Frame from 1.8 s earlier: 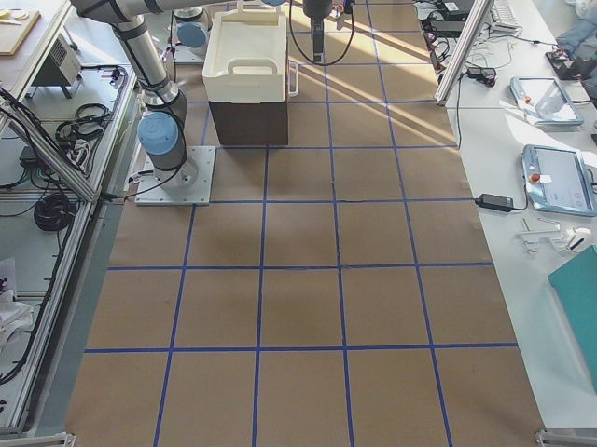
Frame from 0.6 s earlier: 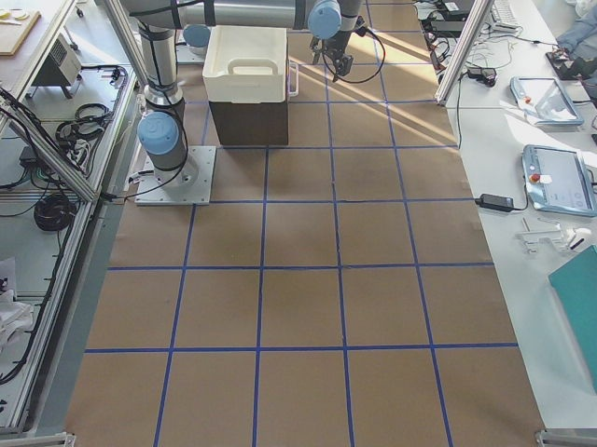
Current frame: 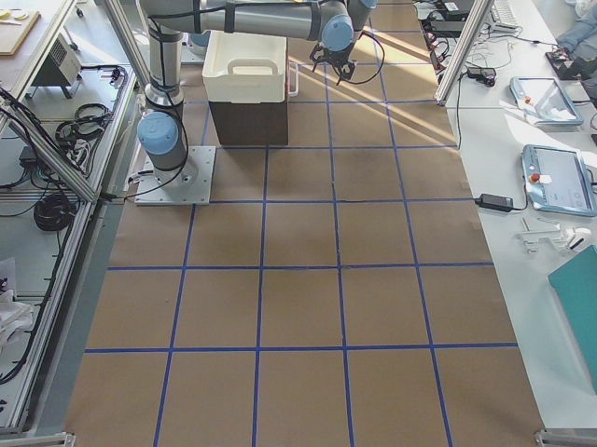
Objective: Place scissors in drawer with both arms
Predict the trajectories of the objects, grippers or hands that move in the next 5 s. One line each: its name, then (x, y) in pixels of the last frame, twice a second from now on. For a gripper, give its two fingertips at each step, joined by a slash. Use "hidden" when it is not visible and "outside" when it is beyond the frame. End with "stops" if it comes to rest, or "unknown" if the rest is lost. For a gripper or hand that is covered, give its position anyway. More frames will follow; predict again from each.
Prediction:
wooden drawer with white handle: (264, 84) (264, 84) (264, 84) (264, 84) (264, 84) (266, 84) (269, 84) (277, 83) (286, 83) (292, 84) (297, 84)
robot's left gripper: outside outside outside outside (345, 3)/(328, 5) (345, 11)/(328, 12) (345, 14)/(329, 16) (345, 17)/(329, 18) (340, 18)/(334, 18) (344, 13)/(337, 14) (348, 5)/(341, 6)
robot's right gripper: (313, 73)/(335, 84) (305, 73)/(327, 81) (300, 76)/(319, 83) (294, 77)/(312, 85) (292, 79)/(309, 87) (293, 82)/(307, 88) (298, 85)/(310, 89) (307, 87)/(318, 91) (314, 87)/(326, 90) (320, 86)/(332, 89) (323, 85)/(335, 88)

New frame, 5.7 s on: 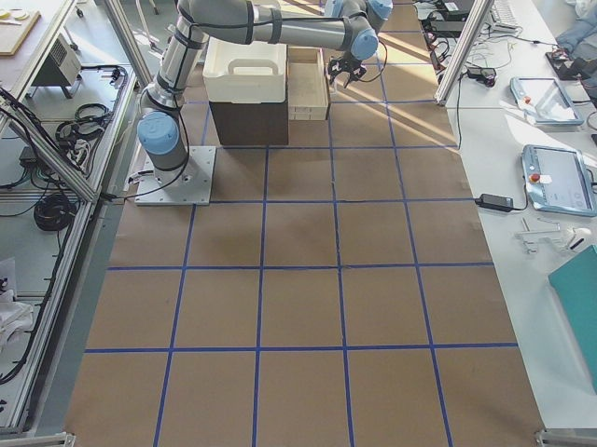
robot's left gripper: outside outside outside outside outside outside outside (346, 9)/(337, 9) (339, 26)/(330, 25) (328, 43)/(319, 41) (317, 56)/(308, 55)
robot's right gripper: (330, 84)/(343, 87) (336, 85)/(349, 88) (339, 84)/(354, 87) (342, 84)/(359, 87) (343, 86)/(365, 90) (349, 88)/(372, 92) (350, 77)/(374, 86) (348, 66)/(361, 82) (347, 55)/(348, 72) (336, 51)/(332, 68) (336, 50)/(332, 68)

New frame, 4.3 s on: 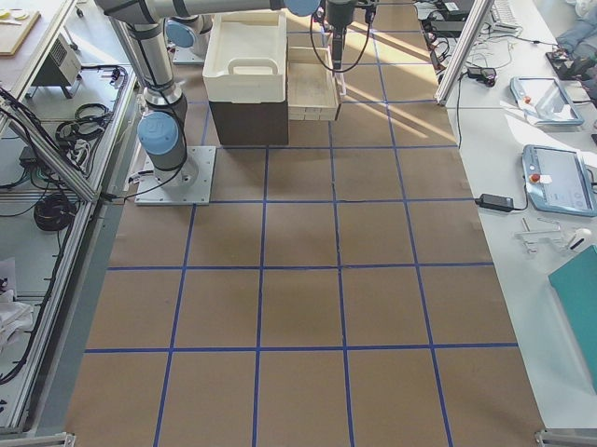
orange-handled scissors: hidden hidden (310, 56) (309, 59) (308, 62) (307, 65) (306, 69) (305, 74) stops
robot's left gripper: (333, 36)/(324, 35) (321, 51)/(312, 50) (313, 61)/(304, 59) (312, 65)/(303, 63) (311, 67)/(303, 65) (311, 70)/(302, 68) (320, 62)/(297, 59) (334, 34)/(311, 38) (342, 1)/(329, 12) outside outside

